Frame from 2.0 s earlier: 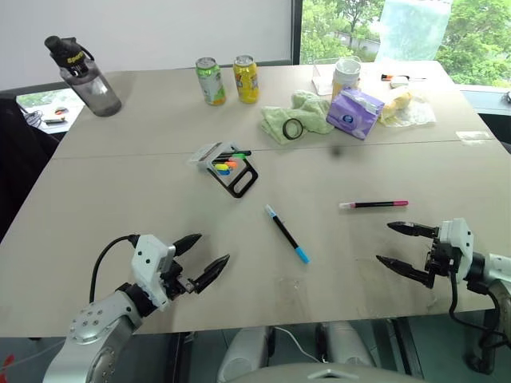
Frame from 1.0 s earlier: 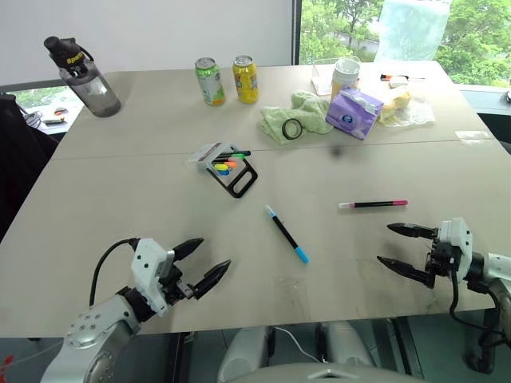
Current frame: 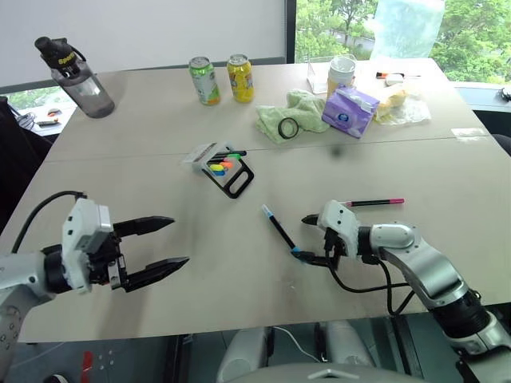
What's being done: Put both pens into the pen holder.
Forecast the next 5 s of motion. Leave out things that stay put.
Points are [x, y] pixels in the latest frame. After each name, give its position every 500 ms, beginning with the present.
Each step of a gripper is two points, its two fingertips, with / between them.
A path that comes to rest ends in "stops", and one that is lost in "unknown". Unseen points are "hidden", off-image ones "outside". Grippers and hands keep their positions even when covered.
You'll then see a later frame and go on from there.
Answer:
black pen with blue cap: [286, 234] [279, 235] [287, 225] [278, 217] [271, 210] [263, 203] [254, 161] [252, 160] [244, 155] [234, 153] [224, 152]
left gripper: [175, 220]/[189, 259] [174, 229]/[188, 267] [177, 207]/[196, 235] [199, 195]/[216, 206] [228, 191]/[239, 197] [257, 187]/[262, 188] [269, 155]/[275, 163] [272, 161]/[276, 169] [263, 152]/[266, 160] [251, 142]/[260, 159] [238, 128]/[256, 159]
right gripper: [302, 220]/[291, 253] [289, 239]/[284, 255] [299, 230]/[296, 237] [295, 221]/[290, 231] [293, 210]/[284, 230] [291, 199]/[278, 230] [359, 190]/[347, 215] [372, 175]/[365, 205] [372, 179]/[364, 207] [374, 181]/[364, 208] [376, 181]/[365, 210]

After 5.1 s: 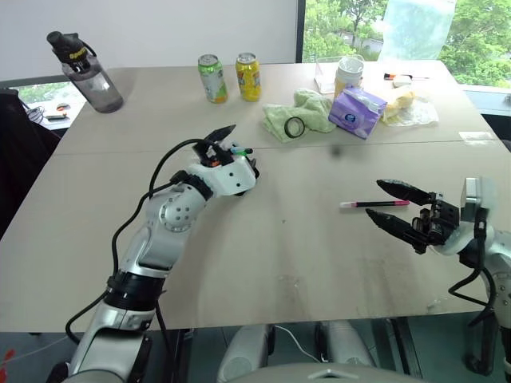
black pen with pink cap: [373, 204] [373, 204] [371, 203] [360, 197] [337, 194] [314, 191] [313, 190] [304, 181] [267, 139] [255, 149] [244, 154]
left gripper: [236, 125]/[255, 160] [249, 153]/[273, 189] [259, 207]/[273, 243] [273, 200]/[287, 233] [290, 186]/[307, 203] [308, 171]/[326, 173] [308, 172]/[319, 174] [306, 166]/[309, 170] [292, 128]/[294, 140] [275, 136]/[278, 145] [259, 140]/[263, 149]
right gripper: [377, 181]/[366, 210] [385, 182]/[370, 205] [381, 193]/[373, 211] [369, 200]/[367, 205] [345, 198]/[343, 204] [322, 196]/[319, 203] [327, 195]/[320, 209] [336, 191]/[325, 213] [362, 171]/[348, 194] [360, 173]/[348, 197] [359, 174]/[347, 199]

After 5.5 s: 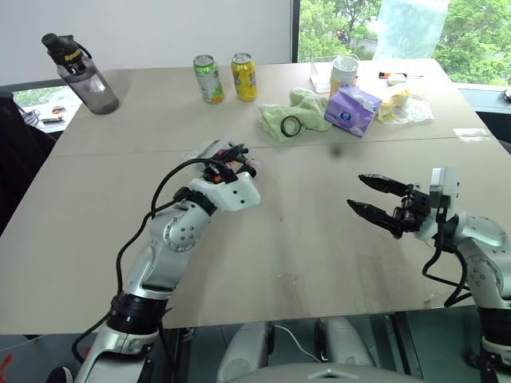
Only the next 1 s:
black pen with pink cap: [234, 159] [226, 157] [219, 155]
left gripper: [244, 144]/[248, 152] [241, 163]/[261, 193] [244, 197]/[270, 222]
right gripper: [359, 176]/[347, 200] [366, 192]/[353, 215] [375, 214]/[362, 233]

